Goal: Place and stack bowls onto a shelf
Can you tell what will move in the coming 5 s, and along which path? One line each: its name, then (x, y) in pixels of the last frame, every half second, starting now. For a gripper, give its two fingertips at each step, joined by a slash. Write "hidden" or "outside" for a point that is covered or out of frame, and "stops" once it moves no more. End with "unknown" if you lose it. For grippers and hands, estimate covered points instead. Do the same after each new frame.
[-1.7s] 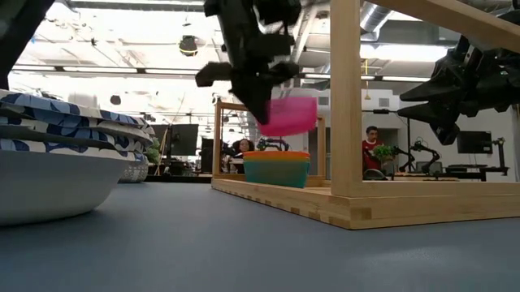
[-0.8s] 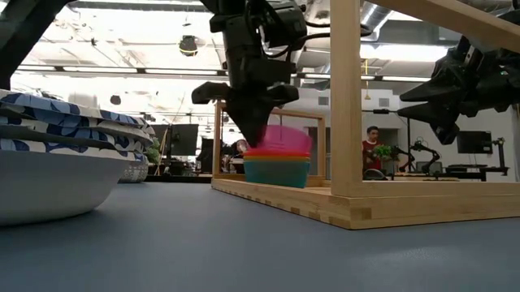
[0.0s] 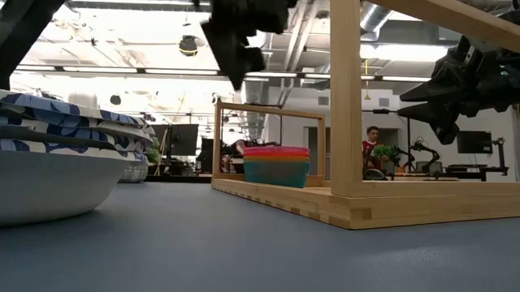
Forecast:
blue-patterned paper bowl: (57, 127) (57, 127) (57, 127) (58, 126) (58, 123) (57, 124) (102, 56) (239, 40) (319, 78) (335, 121) (337, 129)
robot's left gripper: (237, 90)/(228, 76) (166, 42)/(153, 19) (49, 128)/(19, 118) (82, 121)/(60, 115) (70, 136)/(58, 133) (67, 134)/(66, 134) (106, 62)/(106, 62) (209, 56)/(209, 56) (266, 88)/(266, 88) (284, 119)/(284, 119) (281, 121)/(281, 121)

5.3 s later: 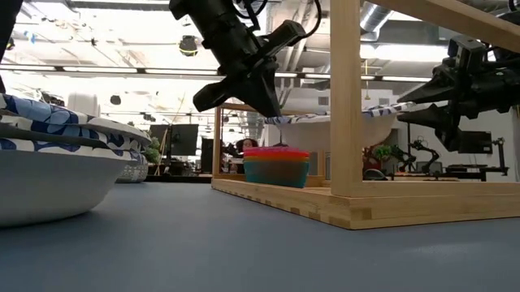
blue-patterned paper bowl: (338, 129) (346, 142) (346, 158) (345, 171) stops
robot's left gripper: (281, 121)/(281, 121) (286, 133)/(286, 133) (281, 145)/(286, 141) (268, 132)/(280, 120) (172, 70)/(176, 61) (51, 76)/(52, 63) outside outside outside outside outside

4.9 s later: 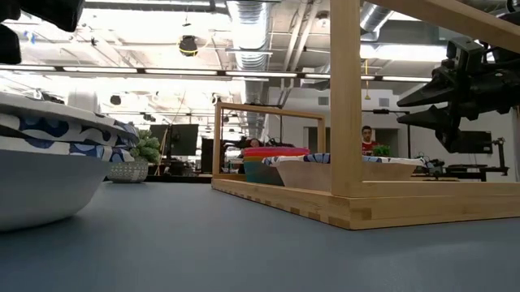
blue-patterned paper bowl: (49, 133) (48, 132) (45, 128) (52, 127) (62, 108) (83, 85) (173, 49) (253, 39) (311, 73) (332, 102) (346, 112)
blue-patterned paper bowl: (46, 158) (45, 157) (42, 154) (44, 160) (49, 157) (67, 158) stops
blue-patterned paper bowl: (45, 182) (44, 181) (40, 178) (42, 182) (47, 181) (65, 180) stops
robot's left gripper: outside outside outside outside (22, 85)/(22, 85) (65, 48)/(65, 48) (123, 25)/(123, 25) (206, 25)/(206, 25) (257, 59)/(257, 59) (271, 92)/(271, 92) (284, 89)/(284, 89)

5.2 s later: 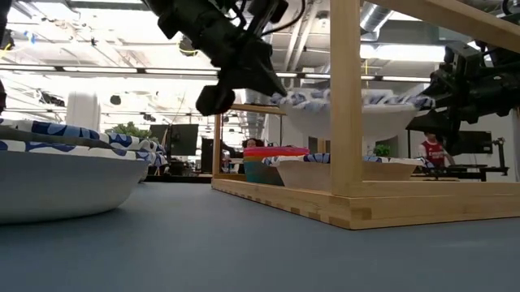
blue-patterned paper bowl: (344, 172) (344, 172) (349, 172) (351, 172) (353, 172) (355, 172) (356, 172) (359, 172) (363, 173) stops
blue-patterned paper bowl: (352, 114) (354, 116) (344, 126) (339, 133) (334, 140) (333, 142) stops
robot's left gripper: (287, 95)/(287, 95) (286, 102)/(286, 102) (281, 109)/(287, 102) (280, 114)/(292, 98) (282, 114)/(299, 89) (242, 111)/(257, 92) (250, 113)/(251, 113) (281, 126)/(281, 126) (273, 156)/(273, 156) (259, 147)/(259, 147) (285, 60)/(285, 60)
robot's right gripper: (398, 110)/(399, 126) (398, 110)/(399, 126) (398, 111)/(399, 126) (398, 111)/(399, 126) (398, 111)/(399, 126) (398, 111)/(399, 126) (398, 111)/(399, 126) (398, 112)/(399, 128) (400, 122)/(400, 137) (399, 131)/(401, 145) (399, 130)/(401, 144)

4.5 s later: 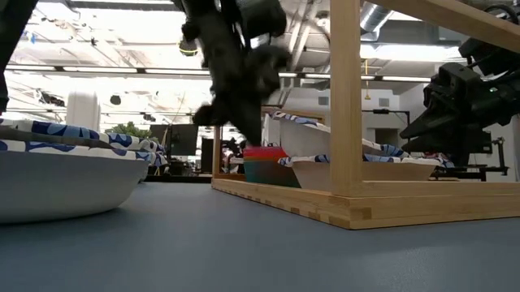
blue-patterned paper bowl: (336, 144) (336, 144) (336, 144) (346, 151) (355, 158) (364, 165) stops
blue-patterned paper bowl: (67, 158) (67, 158) (67, 158) (67, 158) (67, 158) (67, 158) (67, 158) (67, 158) (67, 158) (67, 130) (73, 137)
blue-patterned paper bowl: (65, 180) (65, 180) (65, 180) (65, 180) (65, 180) (65, 180) (65, 180) (65, 180) (65, 180) (66, 153) (73, 160)
robot's left gripper: (259, 147)/(259, 147) (285, 60)/(285, 60) (289, 94)/(289, 94) (282, 135)/(282, 135) (277, 101)/(277, 101) (154, 67)/(154, 67) (105, 72)/(96, 50) (33, 124)/(17, 109) (9, 119)/outside outside outside

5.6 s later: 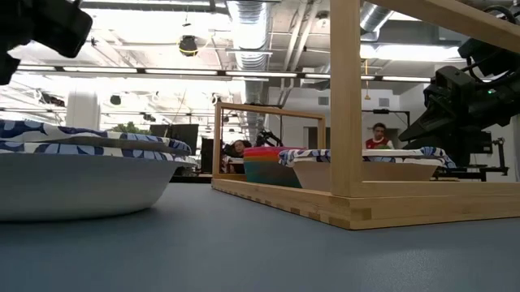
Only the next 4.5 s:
blue-patterned paper bowl: (83, 157) (83, 157) (85, 151) (87, 144) (138, 82) (210, 35) (268, 71) (316, 98) (340, 105) (353, 109)
robot's left gripper: outside outside outside outside (29, 88)/(29, 88) (162, 58)/(162, 58) (210, 83)/(210, 83) (263, 104)/(263, 104) (292, 104)/(292, 104) (295, 110)/(295, 110)
robot's right gripper: (398, 134)/(401, 147) (398, 134)/(402, 147) (399, 135)/(402, 148) (399, 135)/(402, 148) (399, 135)/(402, 148) (397, 135)/(401, 148) (388, 121)/(395, 132) stops

